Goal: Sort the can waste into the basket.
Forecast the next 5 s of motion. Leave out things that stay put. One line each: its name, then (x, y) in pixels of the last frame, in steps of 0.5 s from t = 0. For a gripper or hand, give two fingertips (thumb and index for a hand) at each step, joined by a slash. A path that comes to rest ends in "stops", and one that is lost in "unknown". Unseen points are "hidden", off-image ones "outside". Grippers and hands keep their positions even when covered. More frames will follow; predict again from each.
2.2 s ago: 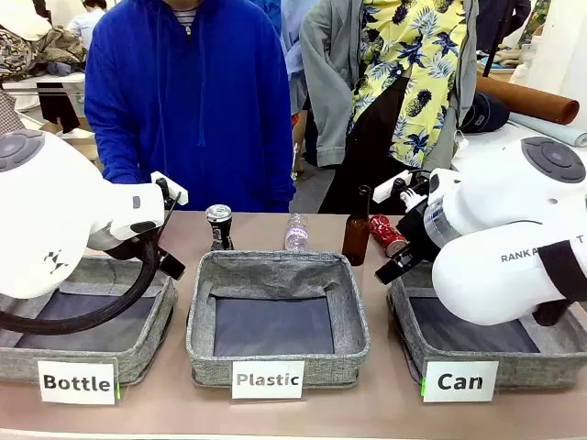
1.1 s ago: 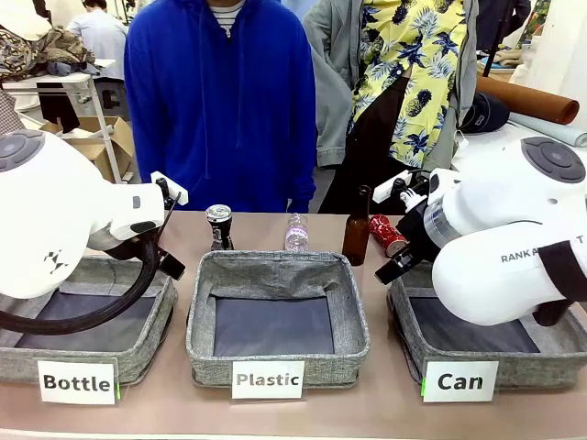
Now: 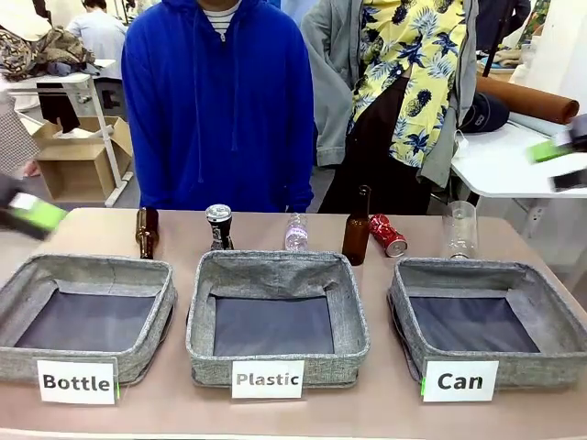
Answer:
brown glass bottle: (357, 229) (357, 229) (357, 229) (335, 196) (258, 148) (179, 170) (116, 236) (102, 294) (120, 317) (126, 318) (125, 318)
hand on the left: outside outside outside (200, 177)/(201, 185) (207, 146)/(215, 165) (184, 168)/(176, 188) (138, 238)/(98, 249) (130, 293)/(79, 305) (141, 263)/(112, 275) (182, 195)/(172, 201) (211, 163)/(205, 169)
hand on the right: outside outside (353, 220)/(361, 220) (326, 182)/(335, 180) (244, 128)/(251, 131) outside outside outside outside outside outside
robot's left gripper: (58, 223)/(52, 234) outside outside outside (106, 203)/(92, 214) outside outside outside outside outside (82, 220)/(68, 224)
robot's right gripper: (552, 186)/(534, 155) outside outside outside stops

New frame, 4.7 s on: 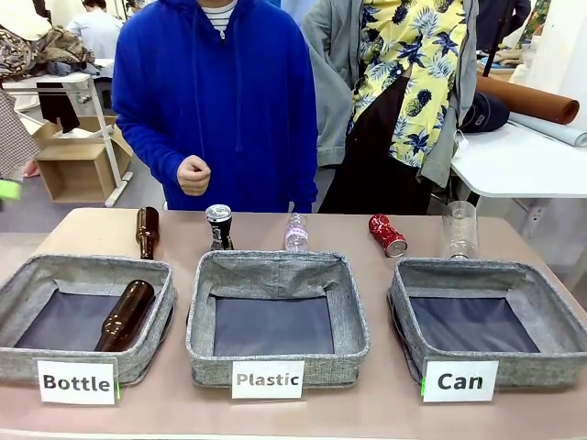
brown glass bottle: (125, 318) (125, 318) (125, 318) (125, 318) (124, 318) (121, 318) (117, 317) (106, 317) (94, 317) (85, 317) (81, 318)
large clear plastic bottle: (460, 232) (460, 232) (460, 232) (460, 232) (460, 232) (460, 232) (460, 232) (413, 250) (354, 272) (320, 289) (324, 300)
hand on the left: (207, 170)/(201, 174) (213, 162)/(207, 167) (216, 164)/(210, 169) (218, 164)/(212, 169) (219, 164)/(214, 169) (219, 166)/(213, 171) (219, 168)/(213, 173) (214, 170)/(208, 175) (208, 172)/(202, 177) (208, 172)/(203, 177) (218, 169)/(212, 174)
hand on the right: outside outside outside outside (353, 215)/(367, 215) (392, 225)/(418, 221) (431, 235)/(469, 228) (388, 250)/(433, 252) (326, 267)/(376, 280) (288, 277)/(341, 297) outside
robot's left gripper: (21, 195)/(7, 205) (77, 216)/(63, 220) (86, 220)/(73, 223) (127, 242)/(128, 228) (162, 238)/(167, 220) (195, 239)/(195, 215) (207, 237)/(205, 216) (217, 233)/(215, 215) (224, 242)/(226, 224) (230, 253)/(235, 245) (234, 249)/(237, 243)

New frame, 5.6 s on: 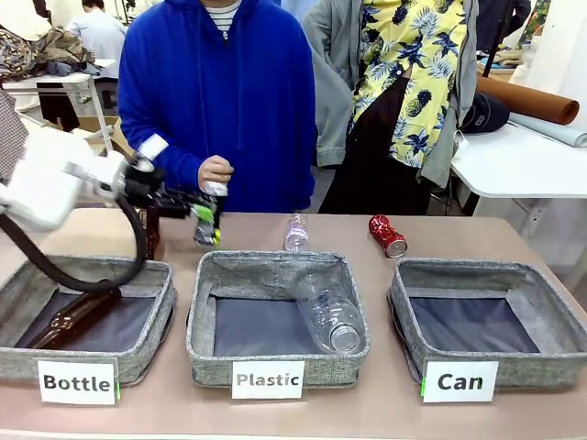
brown glass bottle: (77, 318) (84, 318) (94, 321) (103, 324) stops
brown glass bottle: (147, 232) (147, 232) (147, 232) (148, 229) (127, 211) (47, 217) (54, 289) (64, 319) stops
crushed black can: (210, 214) (89, 224) (18, 232) (9, 237) hidden hidden hidden hidden hidden (167, 123) (248, 151)
small plastic bottle with pink label: (296, 236) (296, 236) (296, 236) (296, 236) (296, 236) (296, 236) (296, 236) (296, 236) (296, 236) (296, 236) (278, 219)
hand on the left: (229, 166)/(223, 170) (226, 170)/(222, 174) (187, 195)/(163, 206) (165, 229)/(135, 241) (142, 215)/(115, 223) (62, 213)/(16, 216) (53, 272)/(7, 280) (62, 256)/(41, 259) (163, 205)/(154, 209) (212, 193)/(206, 199) (222, 185)/(218, 199)
robot's left gripper: (212, 215)/(215, 209) (108, 202)/(117, 191) outside outside/(14, 226) outside outside outside outside outside (113, 137)/(132, 120) (343, 166)/(346, 150)

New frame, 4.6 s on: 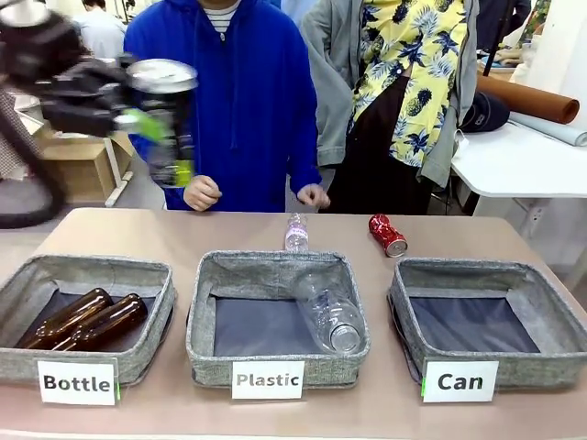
crushed black can: (167, 123) (269, 158) (370, 193) (454, 228) (527, 264) (528, 316) (511, 342) stops
small plastic bottle with pink label: (296, 236) (273, 215) (250, 194) hidden hidden (231, 313) (239, 320) (247, 322) stops
hand on the left: (218, 192)/(213, 199) (223, 183)/(219, 199) (227, 174)/(226, 199) (228, 195)/(221, 217) (226, 236)/(209, 248) (238, 281)/(208, 303) (247, 296)/(210, 333) (232, 263)/(209, 285) (207, 215)/(195, 226) outside outside
hand on the right: (305, 202)/(317, 207) outside outside outside (295, 212)/(304, 214) outside outside outside outside outside outside
robot's left gripper: (161, 134)/(178, 118) (372, 187)/(373, 170) (393, 202)/(393, 185) (531, 266)/(534, 241) (560, 291)/(562, 268) (521, 289)/(527, 248) (523, 288)/(529, 234) (459, 262)/(454, 218) (464, 255)/(456, 212) (445, 190)/(419, 163) (246, 162)/(238, 162)
robot's right gripper: outside outside outside outside outside outside outside outside outside outside (520, 222)/(510, 177)

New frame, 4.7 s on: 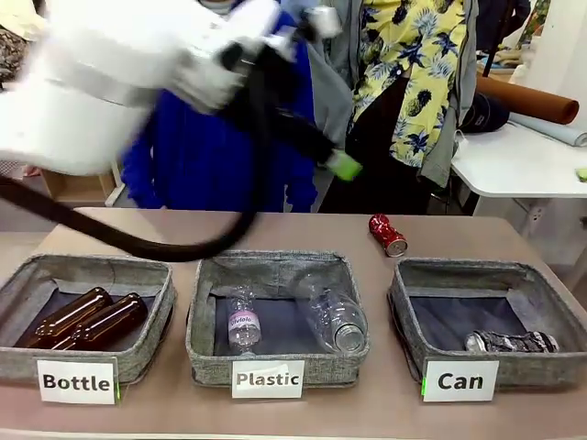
robot's left gripper: (368, 175)/(346, 157) (168, 151)/(168, 166) (3, 165)/(18, 198) (19, 169)/(31, 201) stops
robot's right gripper: outside/(585, 179) (483, 223)/(468, 178) (455, 200)/(447, 153) (456, 201)/(447, 154) (456, 201)/(447, 154) (429, 220)/(400, 194) (429, 229)/(394, 216) (416, 229)/(383, 229) (401, 233)/(372, 237) (397, 241)/(378, 244) (398, 241)/(383, 245)

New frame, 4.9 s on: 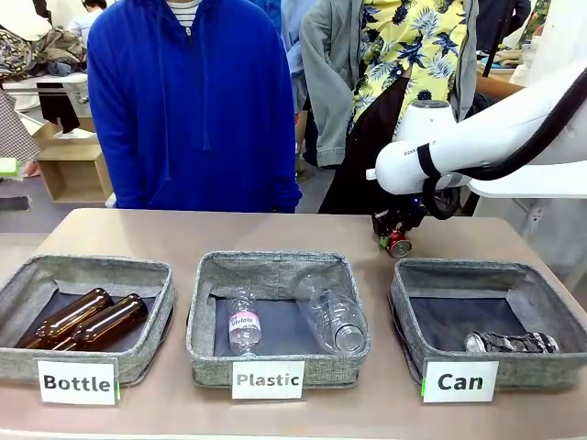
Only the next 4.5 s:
crushed red can: (393, 236) (396, 222) (403, 209) (448, 237) (487, 267) (473, 281) (451, 307) stops
robot's right gripper: (399, 241)/(382, 244) (390, 245)/(389, 245) (396, 231)/(396, 231) (465, 272)/(465, 272) (481, 293)/(483, 298) (478, 287)/(483, 299) (474, 281)/(480, 299) (451, 240)/(454, 234) (451, 198)/(466, 159) (451, 209)/(464, 175)

